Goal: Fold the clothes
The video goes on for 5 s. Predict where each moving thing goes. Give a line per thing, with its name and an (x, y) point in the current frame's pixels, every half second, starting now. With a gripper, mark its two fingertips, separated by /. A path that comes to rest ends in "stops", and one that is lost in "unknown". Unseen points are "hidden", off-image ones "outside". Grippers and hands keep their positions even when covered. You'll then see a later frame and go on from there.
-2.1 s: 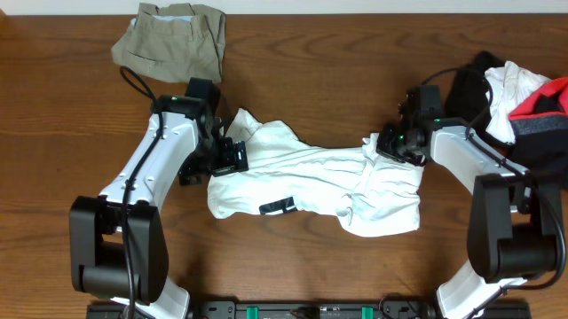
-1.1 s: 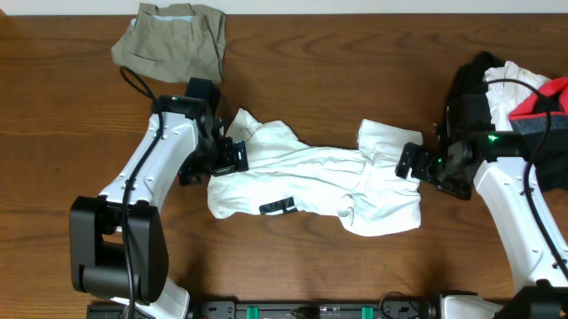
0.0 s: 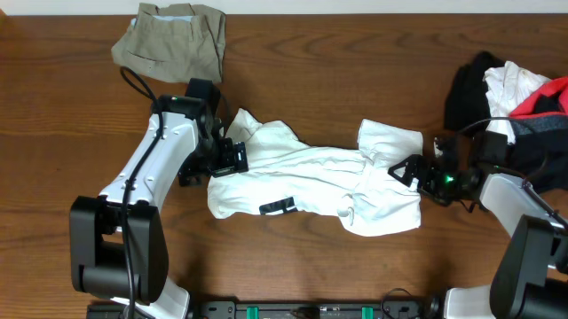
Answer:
white t-shirt with black print: (319, 178) (329, 179) (341, 181) (332, 181) (323, 181) (310, 180) (300, 178) stops
robot's right gripper: (390, 172)/(414, 187) (394, 192)/(394, 192) (435, 180)/(435, 180) (403, 170)/(403, 170) (371, 181)/(374, 181) (360, 187)/(360, 187) (351, 168)/(351, 168) (326, 167)/(333, 166) (310, 177)/(331, 175) (352, 154)/(365, 154) (351, 179)/(351, 179)

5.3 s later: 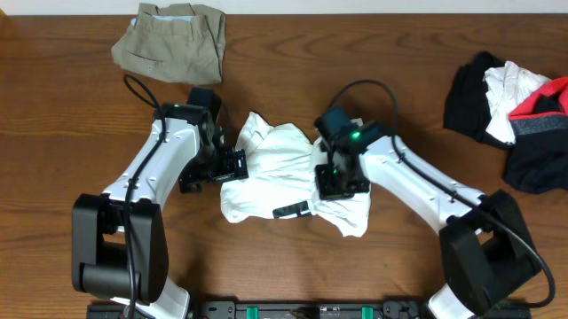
robot's left gripper: (203, 189)/(243, 180) (202, 189)/(243, 180) (203, 187)/(243, 178) (203, 187)/(243, 178) (203, 187)/(243, 178) (203, 186)/(243, 178) (203, 187)/(243, 178) (203, 187)/(243, 178) (203, 187)/(243, 178) (203, 187)/(243, 178) (221, 175)/(259, 171)
robot's right gripper: (328, 196)/(329, 196) (315, 199)/(315, 199) (328, 184)/(330, 184) (323, 224)/(323, 224) (325, 164)/(331, 165) (319, 154)/(321, 154) (329, 145)/(330, 145) (327, 158)/(329, 158) (320, 213)/(322, 214) (317, 223)/(317, 224) (345, 185)/(366, 194)

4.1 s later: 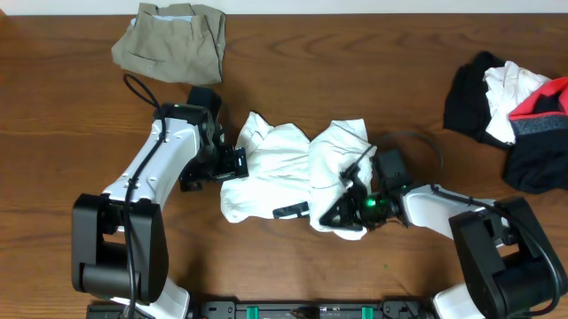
white t-shirt with black print: (297, 176) (298, 177) (299, 177) (300, 177) (300, 177) (300, 177) (300, 177) (300, 177) (300, 178) (281, 181) (264, 184)
robot's left gripper: (203, 187)/(243, 178) (203, 186)/(243, 178) (227, 173)/(263, 171) (207, 160)/(244, 156) (219, 159)/(253, 154) (227, 164)/(259, 158) (234, 168)/(263, 162) (248, 174)/(263, 169) (255, 178)/(256, 178) (228, 185)/(229, 184) (210, 192)/(211, 192)
robot's right gripper: (321, 222)/(323, 223) (315, 214)/(318, 215) (354, 194)/(381, 205) (377, 189)/(416, 203) (373, 193)/(410, 206) (366, 193)/(402, 205) (364, 194)/(400, 205) (364, 194)/(399, 206) (364, 194)/(399, 206) (365, 193)/(400, 205) (358, 191)/(394, 200)

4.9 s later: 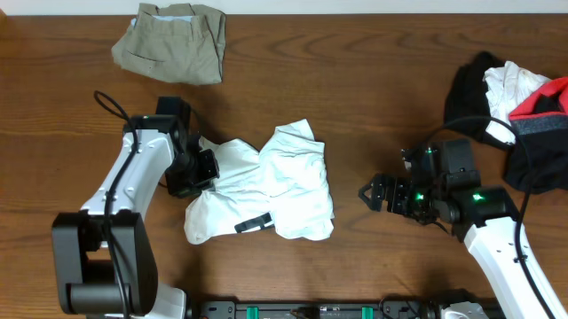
white t-shirt with black print: (262, 184) (274, 183) (285, 181) (297, 179) (310, 181) (312, 185) (313, 190) stops
robot's left gripper: (211, 190)/(212, 189) (212, 182)/(213, 181) (248, 174)/(250, 174) (295, 160)/(296, 160) (312, 175)/(313, 175) (329, 182)/(330, 182) (335, 190)/(345, 190) (333, 190)/(358, 191) (344, 177)/(380, 185) (214, 168)/(261, 162) (130, 208)/(174, 177)
robot's right gripper: (360, 192)/(396, 202) (359, 190)/(396, 200) (356, 187)/(393, 197) (354, 195)/(390, 206) (358, 194)/(391, 204) (359, 189)/(388, 199) (358, 188)/(388, 198) (358, 187)/(390, 198) (376, 191)/(410, 208) (388, 152)/(428, 163) (313, 163)/(347, 149)

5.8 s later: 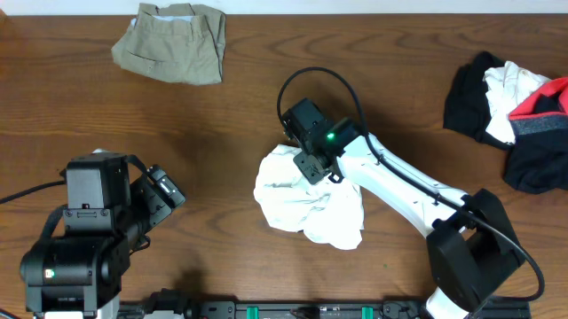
white t-shirt with black print: (313, 190) (318, 190) (328, 184) (342, 177) (353, 180) (358, 181) (361, 180) (361, 180) (361, 180) (361, 181) (363, 189)
robot's right gripper: (309, 167)/(326, 154) (334, 144)/(335, 143) (354, 139)/(354, 139) (383, 143)/(383, 143) (396, 178)/(405, 178) (411, 160)/(439, 166) (343, 123)/(380, 122) (297, 161)/(325, 150) (298, 163)/(317, 155) (312, 162)/(312, 162) (317, 148)/(317, 148)

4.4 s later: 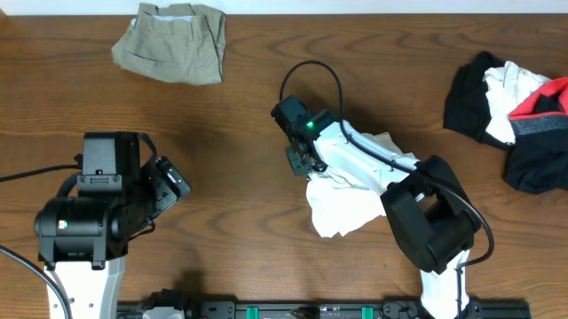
white t-shirt with black print: (361, 180) (363, 188) (364, 196) (366, 204) (369, 210) (372, 216) (379, 218) (384, 220) stops
robot's right gripper: (309, 162)/(313, 160) (313, 148)/(313, 148) (340, 170)/(340, 170) (342, 207)/(342, 207) (360, 232)/(360, 232) (397, 228)/(398, 228) (418, 244)/(424, 246) (396, 196)/(445, 207) (360, 209)/(387, 203) (353, 229)/(377, 220) (352, 233)/(375, 224)

